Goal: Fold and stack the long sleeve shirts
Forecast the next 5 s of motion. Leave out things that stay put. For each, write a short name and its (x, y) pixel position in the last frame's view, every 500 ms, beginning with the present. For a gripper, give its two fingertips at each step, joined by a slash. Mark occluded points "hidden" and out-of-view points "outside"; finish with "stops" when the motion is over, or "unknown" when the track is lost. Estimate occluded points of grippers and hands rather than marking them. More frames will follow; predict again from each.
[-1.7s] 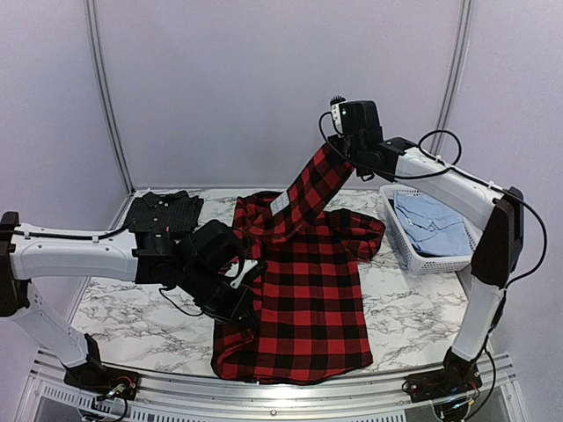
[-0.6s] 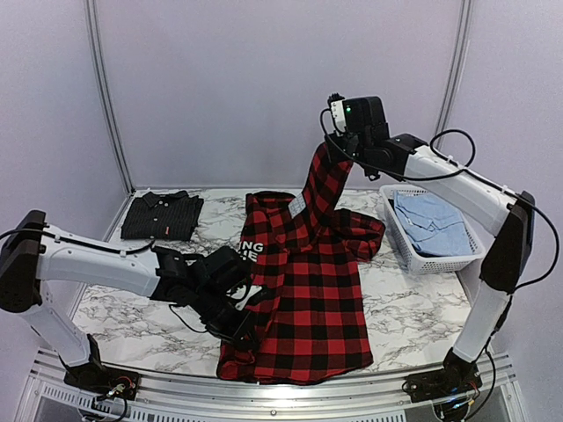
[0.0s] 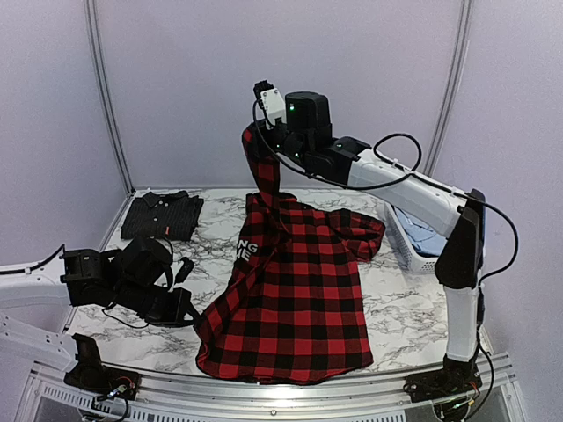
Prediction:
robot's left gripper: (200, 321)/(200, 321) (188, 323)/(188, 323) (189, 330)/(191, 330) (218, 339)/(220, 339) (232, 341)/(234, 342) (233, 342)/(235, 343) (232, 345)/(234, 345) (229, 330)/(231, 331) (198, 295)/(201, 294) (198, 295)/(201, 295) (193, 297)/(206, 294)
robot's right gripper: (255, 127)/(255, 127) (236, 95)/(236, 95) (241, 110)/(241, 110) (276, 147)/(276, 147) (302, 139)/(302, 139) (323, 129)/(323, 129) (322, 127)/(322, 127) (272, 201)/(272, 201) (254, 289)/(254, 289) (240, 289)/(240, 289) (233, 314)/(246, 302)

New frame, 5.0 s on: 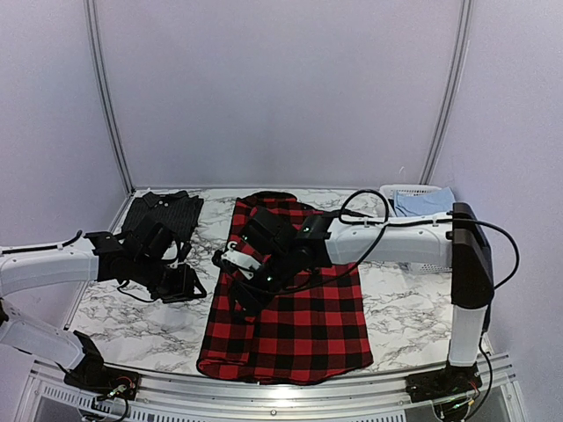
robot's left gripper: (193, 297)/(205, 295) (200, 299)/(215, 296) (203, 297)/(218, 294) (202, 296)/(215, 293) (175, 295)/(195, 289) (177, 289)/(196, 283) (182, 295)/(200, 292) (162, 287)/(187, 280) (169, 288)/(191, 281) (169, 287)/(192, 279) (168, 297)/(188, 292)
robot's right gripper: (232, 313)/(245, 301) (258, 295)/(273, 288) (253, 292)/(265, 285) (238, 285)/(238, 285) (196, 301)/(207, 293) (223, 284)/(234, 279) (231, 291)/(238, 287) (191, 288)/(203, 280) (218, 283)/(228, 278) (189, 298)/(198, 292) (232, 283)/(242, 278)

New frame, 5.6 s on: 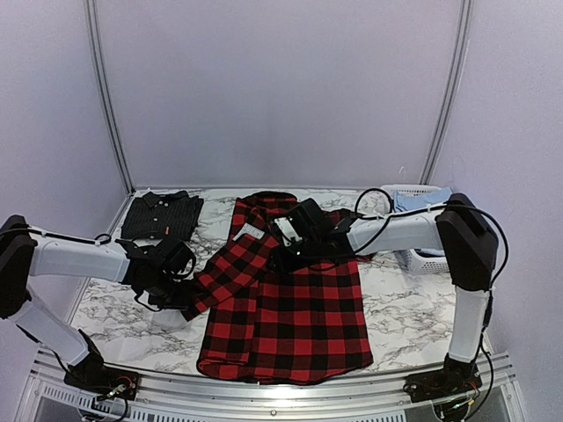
robot's left gripper: (180, 304)/(190, 305) (209, 283)/(209, 283) (231, 250)/(231, 250) (230, 294)/(230, 294) (223, 334)/(229, 334) (209, 308)/(233, 307) (245, 230)/(254, 229) (252, 228)/(256, 226) (250, 215)/(259, 211) (252, 196)/(267, 191) (246, 212)/(261, 207)
robot's right gripper: (268, 265)/(279, 262) (279, 251)/(291, 250) (284, 248)/(297, 246) (280, 257)/(293, 254) (280, 261)/(292, 257) (287, 254)/(300, 250) (320, 249)/(334, 246) (333, 255)/(347, 253) (357, 241)/(375, 241) (352, 221)/(374, 220) (359, 240)/(377, 240)

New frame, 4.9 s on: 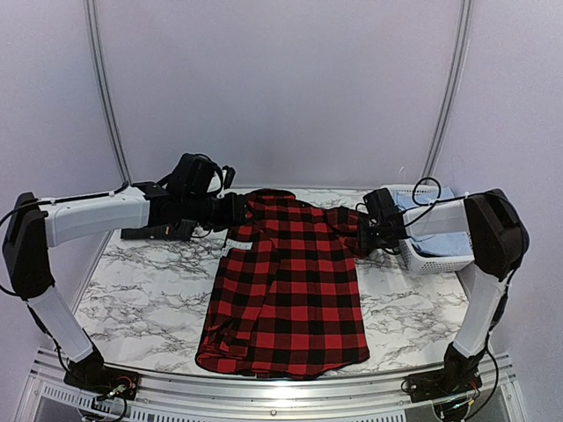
robot's left gripper: (242, 220)/(257, 216) (244, 210)/(257, 203) (228, 239)/(242, 234) (235, 236)/(249, 232) (250, 234)/(264, 229) (244, 234)/(258, 230) (241, 229)/(254, 225) (240, 229)/(254, 225) (237, 228)/(251, 225) stops
robot's right gripper: (362, 239)/(382, 239) (358, 230)/(367, 230) (367, 221)/(367, 221) (323, 229)/(323, 229) (359, 249)/(365, 249) (314, 208)/(332, 206) (312, 221)/(330, 220) (316, 222)/(331, 222) (315, 221)/(330, 221) (321, 227)/(328, 227) (326, 217)/(327, 217)

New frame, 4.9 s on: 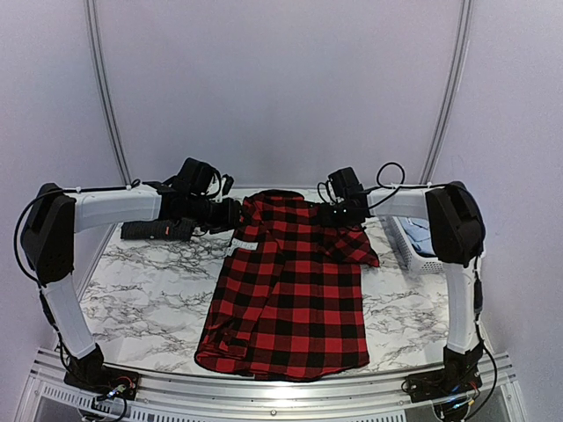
robot's left gripper: (236, 226)/(250, 222) (244, 212)/(258, 215) (263, 199)/(274, 211) (274, 205)/(282, 218) (279, 219)/(279, 219) (247, 182)/(247, 182) (242, 189)/(242, 189) (240, 228)/(240, 227) (247, 224)/(247, 224) (249, 216)/(249, 216) (249, 208)/(250, 208)
robot's right gripper: (326, 220)/(328, 220) (310, 205)/(310, 205) (300, 215)/(300, 215) (299, 221)/(299, 221) (301, 219)/(306, 215) (334, 216)/(350, 212) (345, 271)/(362, 270) (351, 303)/(364, 303) (371, 289)/(371, 289) (361, 297)/(375, 298) (384, 329)/(398, 330)

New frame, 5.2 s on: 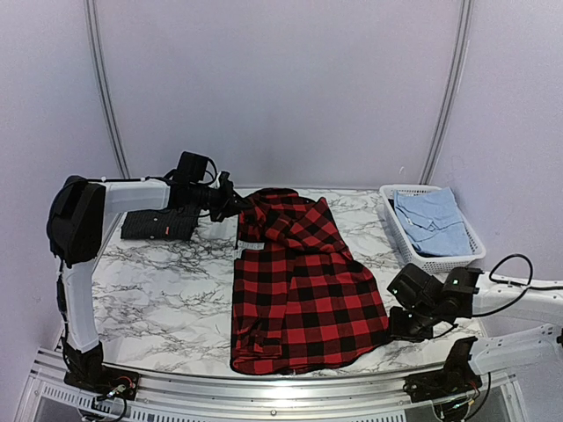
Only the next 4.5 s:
red and black plaid shirt: (300, 285) (299, 283) (293, 277) (286, 275) (285, 275) (285, 275) (285, 275) (285, 275) (284, 279) (285, 283)
robot's left gripper: (249, 207)/(250, 207) (252, 190)/(252, 190) (250, 123)/(251, 122) (241, 114)/(241, 114) (238, 118)/(239, 118) (235, 121)/(235, 120) (232, 124)/(232, 124) (232, 113)/(232, 113) (236, 152)/(236, 152) (291, 224)/(291, 224)
robot's right gripper: (386, 333)/(398, 335) (385, 327)/(385, 327) (350, 332)/(350, 332) (310, 333)/(310, 333) (296, 336)/(296, 336) (300, 346)/(300, 346) (303, 349)/(303, 349) (302, 348)/(302, 348) (292, 320)/(305, 317) (328, 237)/(340, 240)

